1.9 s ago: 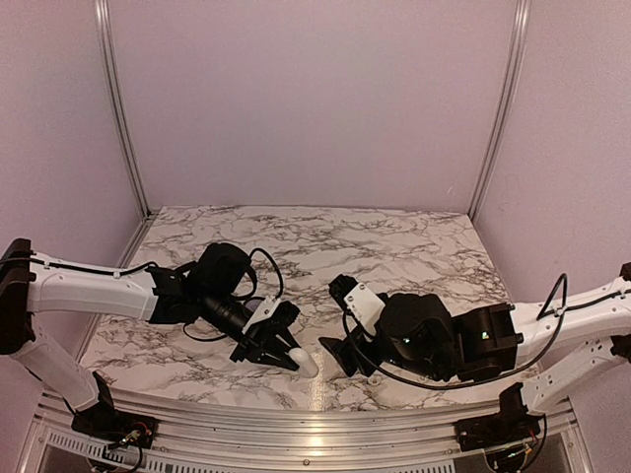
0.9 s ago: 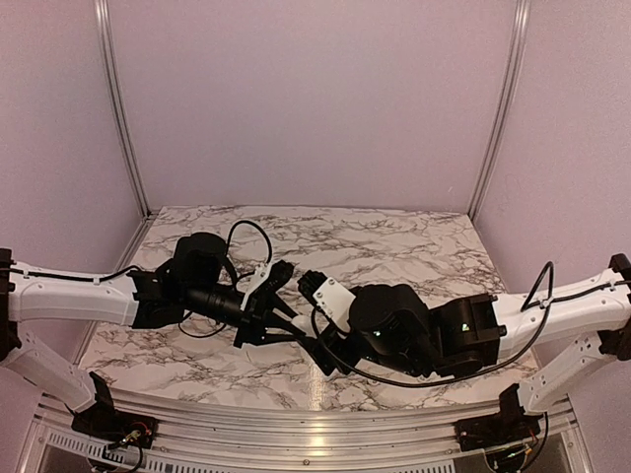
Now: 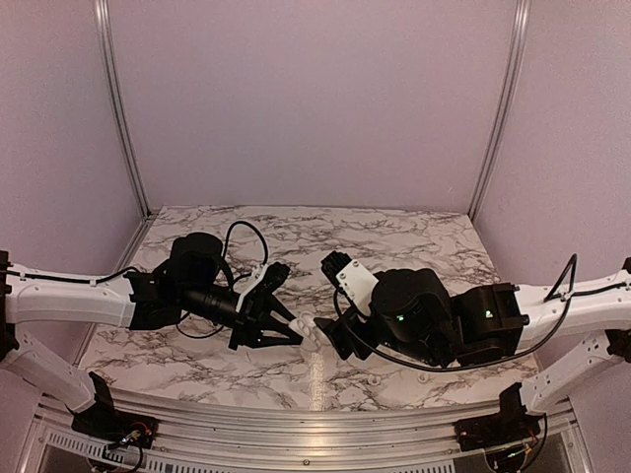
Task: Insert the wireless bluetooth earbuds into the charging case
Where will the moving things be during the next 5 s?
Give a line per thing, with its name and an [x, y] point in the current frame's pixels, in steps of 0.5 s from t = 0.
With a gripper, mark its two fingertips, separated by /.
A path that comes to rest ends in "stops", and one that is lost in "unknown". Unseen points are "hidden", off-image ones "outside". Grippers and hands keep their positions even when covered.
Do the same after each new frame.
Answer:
white charging case: [305, 330] [305, 328] [300, 321] [298, 320] stops
robot's left gripper: [302, 331]/[301, 339] [303, 330]/[301, 338] [294, 322]/[293, 330] [292, 319]/[292, 327] stops
robot's right gripper: [317, 320]/[352, 287] [321, 326]/[354, 292] [348, 335]/[381, 310] [364, 388]/[389, 369] [361, 395]/[381, 379] [364, 389]/[380, 375] [359, 385]/[374, 370] stops

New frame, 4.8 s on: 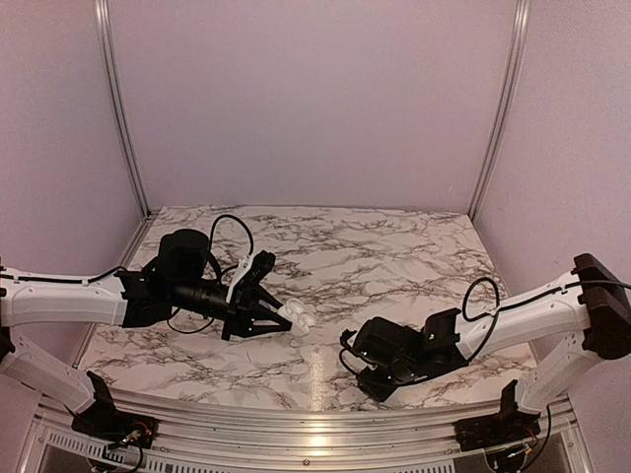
white charging case: [297, 316] [297, 316] [297, 316] [296, 318] [294, 322] [292, 326] [290, 328] [285, 336] [280, 344] stops
white earbud: hidden hidden hidden [336, 340] [322, 331] [303, 323] [291, 321] [283, 328] [277, 336] stops
robot's left gripper: [290, 316]/[289, 324] [290, 316]/[289, 324] [290, 316]/[289, 324] [290, 317]/[289, 325] [289, 322]/[287, 330] [289, 325]/[286, 333] [289, 328]/[286, 336] [283, 338]/[280, 346] [280, 341]/[277, 349] [276, 350]/[273, 358] [279, 348]/[276, 356]
robot's right gripper: [360, 388]/[373, 376] [367, 382]/[377, 373] [375, 373]/[375, 373] [360, 355]/[360, 355] [325, 332]/[325, 332] [303, 326]/[303, 326] [292, 328]/[292, 328] [285, 338]/[285, 338] [282, 342]/[282, 341] [277, 352]/[279, 348] [276, 351]/[281, 343]

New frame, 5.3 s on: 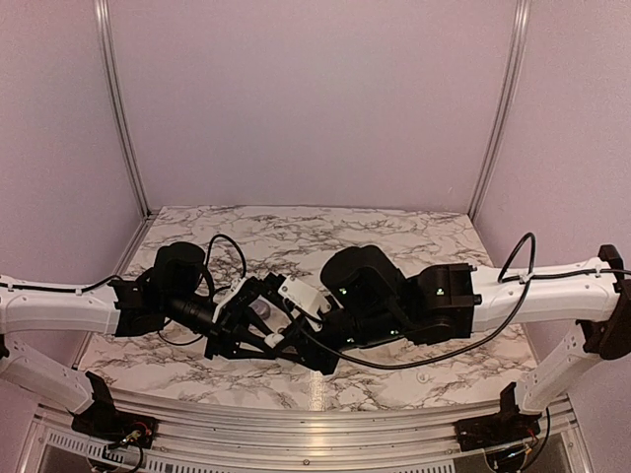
white charging case: [279, 347] [281, 342] [282, 340] [279, 341] [275, 348] [270, 355] [268, 362] [269, 362] [270, 358] [276, 349] [278, 345]
white earbud: [276, 339] [278, 333] [279, 330] [277, 333] [272, 340] [267, 348] [264, 354] [264, 354] [270, 351] [289, 341] [328, 330]
robot's left gripper: [280, 347]/[276, 355] [282, 341]/[278, 349] [282, 339]/[279, 348] [281, 339]/[277, 348] [276, 346]/[272, 355] [273, 352]/[269, 360] [267, 362]/[264, 370] [268, 361]/[264, 370] [269, 360]/[265, 369] [275, 348]/[270, 357] [276, 343]/[273, 353]
robot's right gripper: [275, 351]/[283, 339] [276, 345]/[285, 332] [282, 333]/[289, 324] [283, 332]/[285, 330] [277, 339]/[278, 338] [272, 343]/[273, 343] [268, 355]/[268, 355] [267, 358]/[269, 355] [268, 356]/[268, 356] [285, 342]/[285, 341] [332, 333]/[332, 333]

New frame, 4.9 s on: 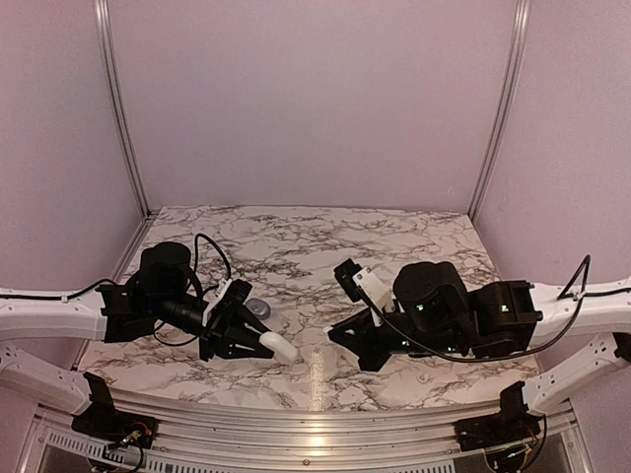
white charging case: [278, 346] [278, 339] [277, 335] stops
white earbud: [328, 330] hidden [364, 366] [364, 366] hidden hidden hidden hidden hidden hidden [346, 339]
robot's left gripper: [276, 343]/[273, 353] [276, 334]/[273, 344] [275, 331]/[273, 341] [274, 328]/[271, 339] [272, 327]/[269, 337] stops
robot's right gripper: [332, 333]/[332, 333] [362, 349]/[365, 348] [355, 349]/[378, 339] [342, 367]/[363, 356] [336, 389]/[355, 383] [347, 373]/[368, 368] [346, 358]/[366, 354] [344, 356]/[360, 353] [354, 352]/[359, 351] [361, 352]/[363, 352] [355, 345]/[356, 345]

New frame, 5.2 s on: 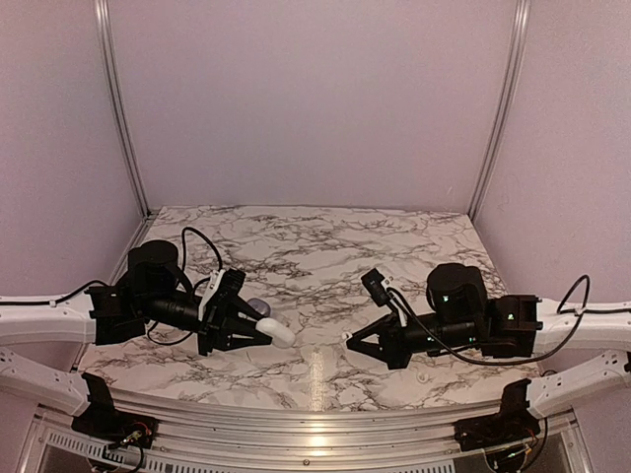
white charging case: [275, 332] [287, 332] [288, 333] [288, 333] [288, 333] [288, 332] [287, 331] [287, 331] [289, 334] stops
white earbud: [346, 339] [300, 357] [291, 351] [298, 340] [314, 342] [329, 356] [323, 375] [315, 378] stops
robot's left gripper: [273, 329]/[271, 339] [285, 327]/[283, 336] [285, 331]/[283, 340] [286, 330]/[284, 339] [286, 332]/[284, 341] [284, 328]/[282, 337] [283, 328]/[282, 337] [283, 328]/[282, 337] [284, 329]/[283, 338] stops
robot's right gripper: [349, 345]/[349, 344] [300, 371]/[300, 371] [297, 352]/[297, 351] [301, 347]/[301, 347] [312, 334]/[312, 334] [331, 361]/[331, 361] [333, 376]/[333, 376] [342, 375]/[348, 372] [303, 361]/[317, 346] [300, 346]/[318, 326] [302, 341]/[322, 321]

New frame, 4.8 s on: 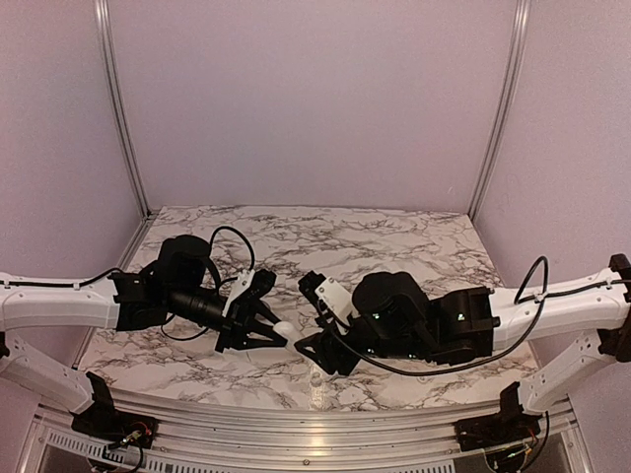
white charging case: [291, 336] [293, 337] [290, 325] [274, 303] [262, 296] [262, 296] [262, 296] [262, 296] [265, 300] [272, 320] [278, 342]
white earbud: [315, 378] [315, 378] [315, 378] [315, 378] hidden hidden hidden hidden hidden [317, 340] [305, 345]
robot's left gripper: [287, 334]/[285, 342] [287, 337]/[285, 346] [285, 327]/[285, 335] [266, 302]/[267, 310] [256, 295]/[258, 302] [256, 295]/[259, 302] [256, 295]/[259, 302] [256, 296]/[259, 302] [258, 300]/[260, 307] [267, 320]/[266, 328] [274, 343]/[271, 352]
robot's right gripper: [298, 345]/[317, 324] [311, 333]/[332, 313] [318, 341]/[338, 323] [302, 380]/[316, 366] [297, 390]/[308, 380] [303, 385]/[314, 375] [313, 380]/[320, 375] [325, 377]/[327, 375] [330, 363]/[330, 363] [328, 344]/[328, 343] [297, 353]/[298, 353]

